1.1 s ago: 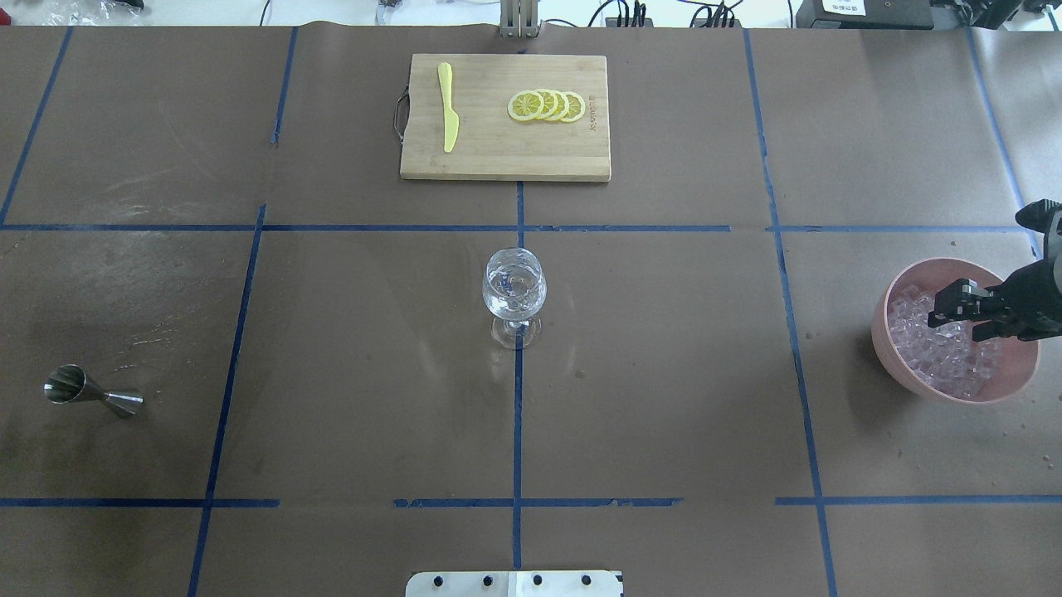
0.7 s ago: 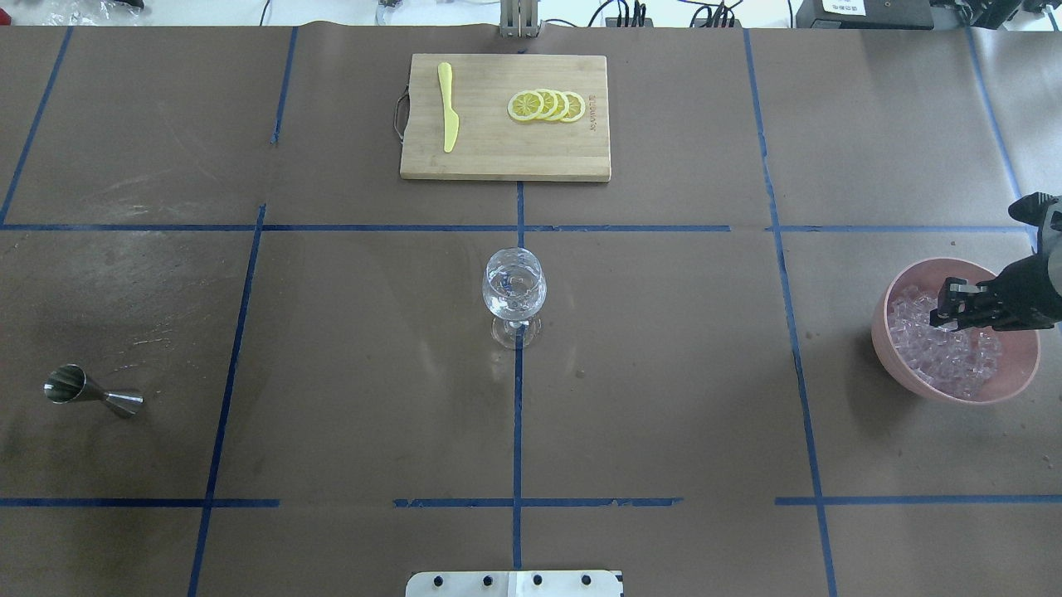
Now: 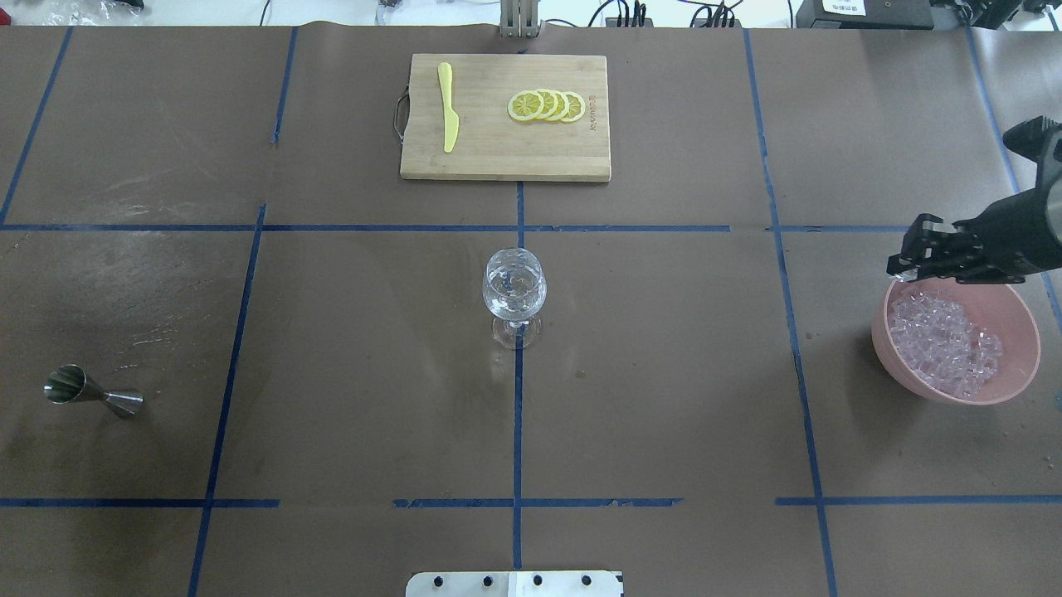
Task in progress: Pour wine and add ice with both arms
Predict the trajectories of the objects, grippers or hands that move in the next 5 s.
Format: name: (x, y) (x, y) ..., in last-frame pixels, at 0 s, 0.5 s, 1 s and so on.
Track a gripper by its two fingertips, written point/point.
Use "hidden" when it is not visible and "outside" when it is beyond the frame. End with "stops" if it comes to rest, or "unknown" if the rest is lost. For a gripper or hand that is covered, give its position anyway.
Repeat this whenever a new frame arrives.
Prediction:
clear ice cube: (904, 275) (745, 273) (618, 289) (542, 295) (508, 280) (501, 279) (508, 284) stops
robot's right gripper: (889, 272)/(904, 279) (729, 267)/(743, 277) (603, 285)/(618, 296) (527, 288)/(543, 300) (493, 264)/(508, 276) (497, 262)/(513, 275) (499, 247)/(548, 285) (629, 217)/(692, 261) (831, 169)/(903, 194) (1018, 160)/outside outside

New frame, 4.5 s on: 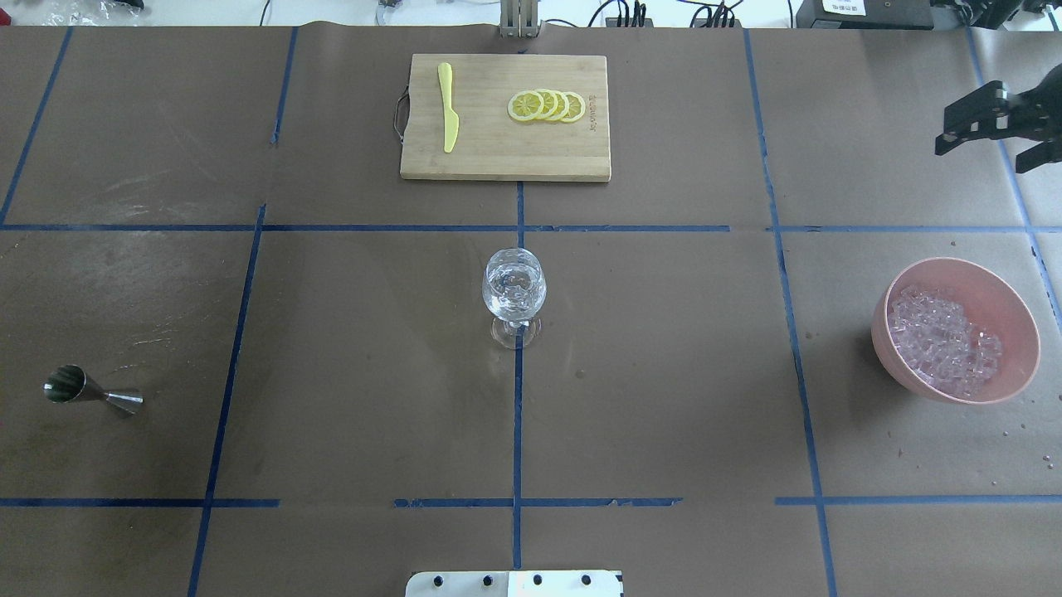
robot's right gripper: (1015, 159)/outside outside outside outside outside outside outside outside outside outside outside

